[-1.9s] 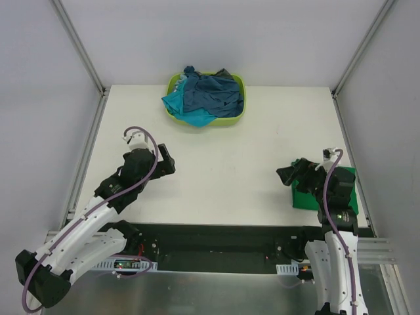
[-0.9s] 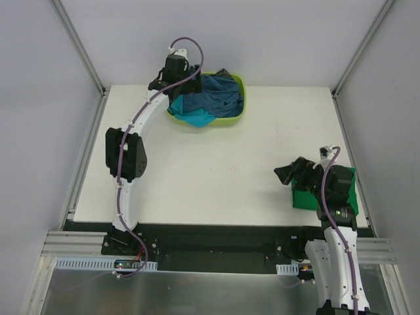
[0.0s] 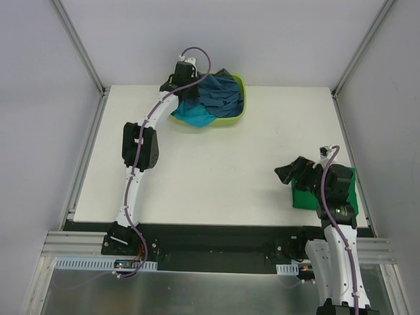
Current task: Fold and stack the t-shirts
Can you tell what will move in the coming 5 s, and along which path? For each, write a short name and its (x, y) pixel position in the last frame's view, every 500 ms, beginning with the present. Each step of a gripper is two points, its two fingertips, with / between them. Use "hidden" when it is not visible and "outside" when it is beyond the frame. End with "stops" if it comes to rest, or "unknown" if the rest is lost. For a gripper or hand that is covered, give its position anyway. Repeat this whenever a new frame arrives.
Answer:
dark blue t-shirt: (213, 93) (213, 85) (218, 119) (226, 160) (204, 162) (196, 165) (192, 164) stops
robot's left gripper: (198, 92)/(198, 92) (201, 53)/(201, 53) (213, 62)/(213, 62) (216, 72)/(216, 72) (144, 133)/(144, 133) (134, 143)/(155, 134) (195, 169)/(215, 172) (206, 172)/(220, 176) (204, 175)/(208, 177) (198, 169)/(198, 169) (152, 162)/(152, 162)
robot's right gripper: (276, 169)/(292, 174) (276, 169)/(292, 174) (277, 168)/(293, 173) (277, 168)/(293, 173) (269, 173)/(284, 176) (257, 184)/(275, 185) (261, 181)/(281, 182) (262, 181)/(281, 182) (262, 181)/(281, 182) (262, 182)/(281, 184) (252, 182)/(273, 183)

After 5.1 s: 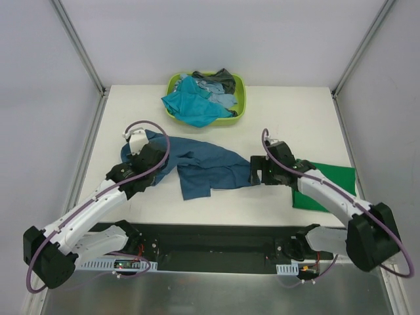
dark blue t-shirt: (190, 163) (187, 163) (185, 163) (189, 163) (194, 140) (194, 154) (206, 178) (209, 207) (209, 209) (208, 205) (205, 190)
robot's left gripper: (148, 163)/(148, 163) (145, 166)/(145, 166) (144, 166)/(144, 166) (138, 157)/(138, 157) (98, 100)/(98, 100) (62, 103)/(62, 103) (133, 52)/(133, 52) (141, 112)/(164, 113) (146, 164)/(166, 158) (145, 163)/(163, 155) (144, 142)/(162, 134)
robot's right gripper: (250, 180)/(270, 181) (246, 184)/(264, 183) (249, 183)/(254, 183) (264, 169)/(264, 169) (307, 117)/(307, 117) (364, 122)/(364, 122) (323, 108)/(323, 108) (275, 137)/(298, 136) (251, 156)/(270, 158) (250, 155)/(268, 159) (248, 143)/(266, 147)

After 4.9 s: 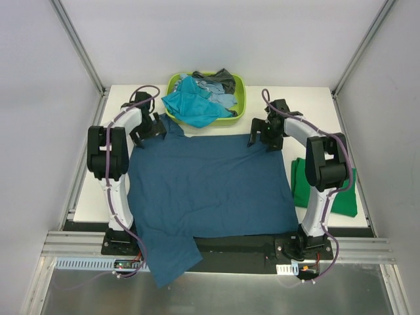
dark blue t-shirt: (206, 192) (203, 181) (202, 177) (202, 175) (204, 163) (205, 160) (205, 160) (205, 160) (205, 160) (206, 161) (206, 165)
robot's left gripper: (144, 146)/(162, 138) (142, 129)/(160, 122) (137, 146)/(156, 137) (148, 169)/(167, 160) (154, 140)/(172, 132) (141, 197)/(160, 185) (147, 225)/(155, 218) (154, 221)/(155, 220) (158, 206)/(158, 206) (158, 202)/(158, 202) (158, 202)/(158, 202)
robot's right gripper: (249, 145)/(267, 150) (248, 136)/(265, 140) (251, 148)/(270, 151) (247, 165)/(266, 167) (254, 144)/(274, 147) (261, 162)/(281, 167) (262, 167)/(282, 172) (263, 168)/(283, 173) (266, 185)/(286, 192) (272, 189)/(283, 195) (279, 196)/(279, 196)

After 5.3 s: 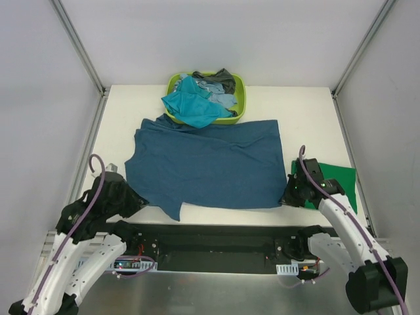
dark blue t-shirt: (205, 167) (206, 173) (206, 175) (207, 168) (206, 165) (205, 164) (205, 164) (204, 166) (202, 178) stops
robot's left gripper: (148, 203)/(148, 203) (144, 215)/(144, 215) (149, 186)/(149, 186) (149, 160)/(149, 160) (155, 147)/(155, 147) (142, 147)/(163, 140) (143, 168)/(163, 158) (145, 190)/(164, 178) (134, 208)/(152, 193) (131, 176)/(150, 162) (138, 134)/(157, 124)
robot's right gripper: (280, 202)/(280, 202) (281, 220)/(281, 220) (281, 211)/(281, 211) (281, 185)/(281, 185) (280, 178)/(280, 178) (276, 161)/(292, 167) (265, 169)/(284, 175) (259, 178)/(277, 184) (258, 194)/(276, 201) (261, 178)/(281, 183) (267, 147)/(287, 153)

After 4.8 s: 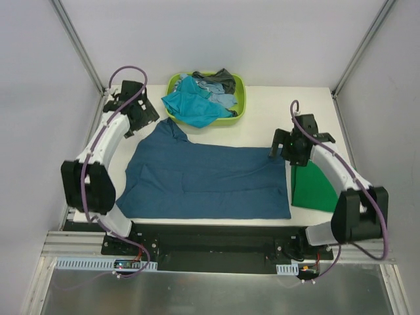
robot's left gripper: (133, 133)/(153, 121) (141, 138)/(160, 129) (141, 139)/(160, 130) (140, 129)/(159, 120) (146, 117)/(157, 109) (161, 121)/(166, 117) (164, 122)/(167, 120) (168, 121)/(168, 121) (166, 128)/(166, 128) (158, 146)/(158, 146) (150, 156)/(150, 156)
robot's right gripper: (269, 156)/(289, 163) (269, 146)/(287, 151) (279, 147)/(279, 147) (280, 141)/(280, 141) (280, 143)/(280, 143) (280, 143)/(280, 143) (280, 143)/(280, 143) (280, 143)/(280, 143) (278, 144)/(278, 144) (279, 149)/(279, 149) (283, 152)/(283, 152)

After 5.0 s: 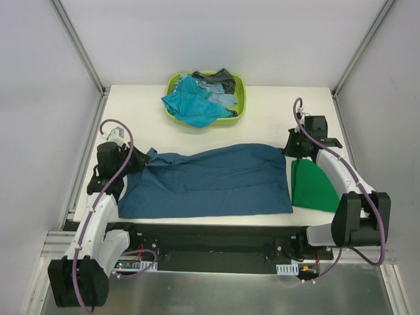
robot's left gripper: (150, 157)/(150, 157) (145, 170)/(145, 170) (141, 174)/(141, 174) (136, 191)/(145, 180) (128, 176)/(142, 159) (145, 170)/(159, 155) (146, 175)/(161, 161) (146, 175)/(160, 161) (140, 172)/(156, 159) stops
robot's right gripper: (283, 152)/(283, 152) (286, 159)/(286, 159) (289, 166)/(289, 166) (282, 173)/(294, 177) (241, 169)/(259, 166) (166, 189)/(181, 186) (161, 185)/(172, 186) (166, 187)/(167, 187) (171, 189)/(171, 189) (186, 206)/(186, 206) (189, 197)/(201, 194)

